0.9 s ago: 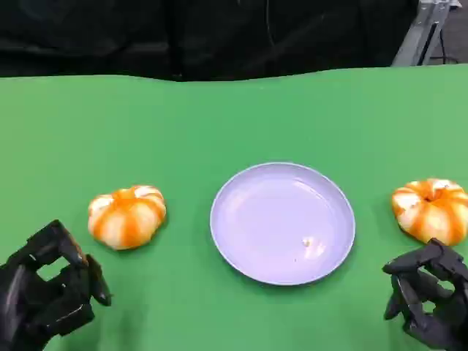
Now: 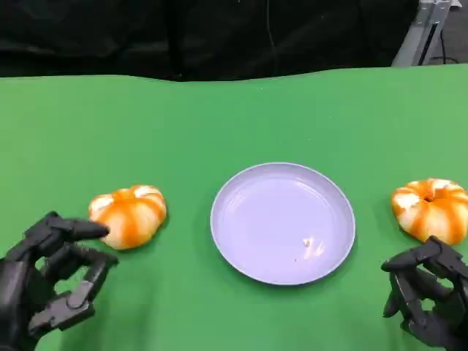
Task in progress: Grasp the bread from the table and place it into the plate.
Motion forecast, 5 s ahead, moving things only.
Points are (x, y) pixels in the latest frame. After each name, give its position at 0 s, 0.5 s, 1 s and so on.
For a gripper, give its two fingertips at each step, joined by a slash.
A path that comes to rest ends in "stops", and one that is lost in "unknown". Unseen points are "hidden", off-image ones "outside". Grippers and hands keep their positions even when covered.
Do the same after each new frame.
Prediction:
round orange-striped bread: (127, 216) (127, 216) (127, 216) (127, 216) (128, 217) (132, 217) (141, 208) (174, 173) (239, 169) (280, 200) (282, 216)
left gripper: (116, 260)/(109, 231) (126, 246)/(130, 183) (132, 239)/(139, 171) (136, 237)/(139, 184) (139, 236)/(141, 195) (141, 237)/(147, 196) (149, 229)/(154, 188) (184, 197)/(181, 154) (238, 197)/(247, 152) (274, 233)/(291, 185) (273, 251)/(295, 205)

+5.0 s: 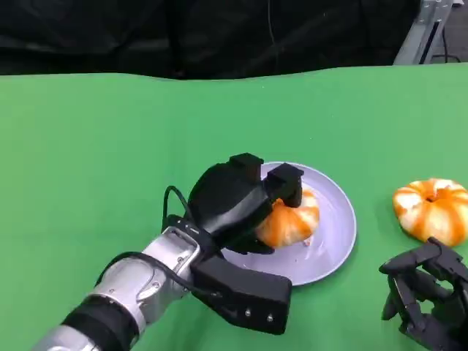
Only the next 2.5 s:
round orange-striped bread: (282, 216) (275, 233) stops
left gripper: (273, 251)/(295, 205) (273, 272)/(298, 178) (243, 276)/(267, 214) (190, 320)/(186, 269) (131, 350)/(113, 301) (95, 343)/(81, 297)

